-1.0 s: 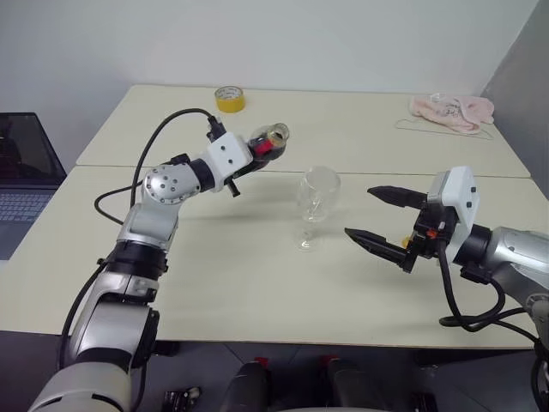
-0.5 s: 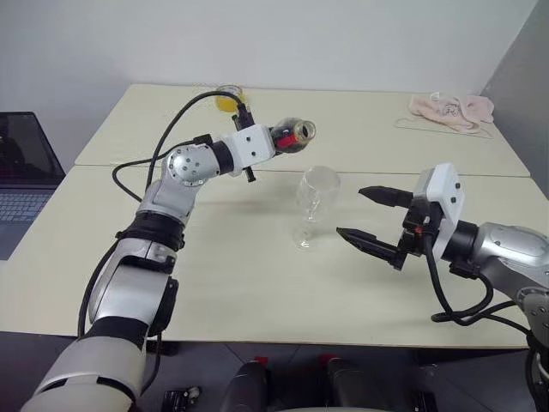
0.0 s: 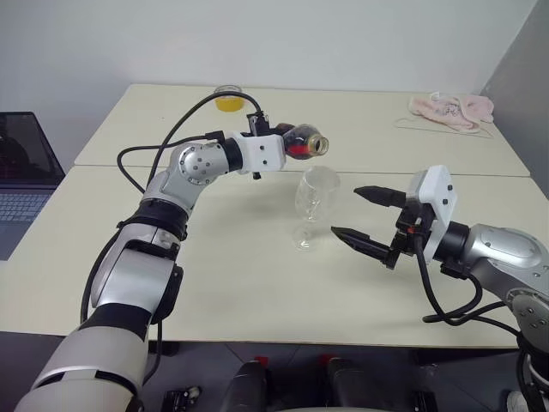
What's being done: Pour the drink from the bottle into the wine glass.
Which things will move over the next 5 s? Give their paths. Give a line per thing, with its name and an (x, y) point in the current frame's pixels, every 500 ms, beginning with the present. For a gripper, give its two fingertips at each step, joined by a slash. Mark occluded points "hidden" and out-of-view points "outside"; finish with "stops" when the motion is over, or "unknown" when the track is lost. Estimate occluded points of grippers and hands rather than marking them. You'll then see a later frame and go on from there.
plastic bottle of dark drink: (297, 142) (296, 139) (296, 140) (292, 139) (291, 138) (291, 138) (291, 136) (292, 135) (288, 137) (271, 140) (228, 154)
left gripper: (293, 127)/(294, 149) (297, 126)/(291, 148) (300, 127)/(290, 148) (297, 125)/(285, 146) (296, 125)/(284, 146) (296, 125)/(284, 146) (296, 123)/(285, 144) (296, 122)/(285, 144) (291, 124)/(284, 146) (265, 130)/(274, 151) (214, 152)/(240, 164)
right gripper: (331, 227)/(353, 191) (330, 219)/(353, 183) (329, 218)/(353, 183) (327, 220)/(351, 185) (325, 221)/(349, 185) (329, 223)/(353, 188) (334, 227)/(357, 191) (333, 227)/(355, 189) (331, 226)/(353, 188) (324, 226)/(348, 186) (315, 239)/(336, 197)

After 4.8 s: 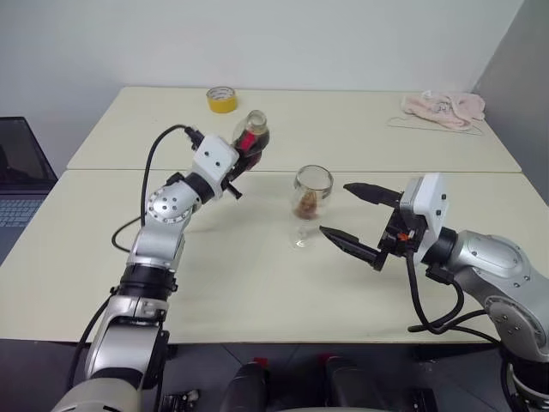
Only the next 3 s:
plastic bottle of dark drink: (250, 142) (194, 173) (186, 186) (182, 195) stops
left gripper: (238, 138)/(262, 154) (178, 173)/(208, 179) (169, 186)/(200, 191) (163, 197)/(195, 202) (156, 211)/(197, 215) (150, 224)/(198, 227) (154, 233)/(207, 236)
right gripper: (319, 227)/(343, 186) (308, 257)/(325, 212) (304, 252)/(322, 209) (304, 247)/(324, 206) (321, 243)/(344, 209) (337, 240)/(364, 213) (355, 232)/(389, 214)

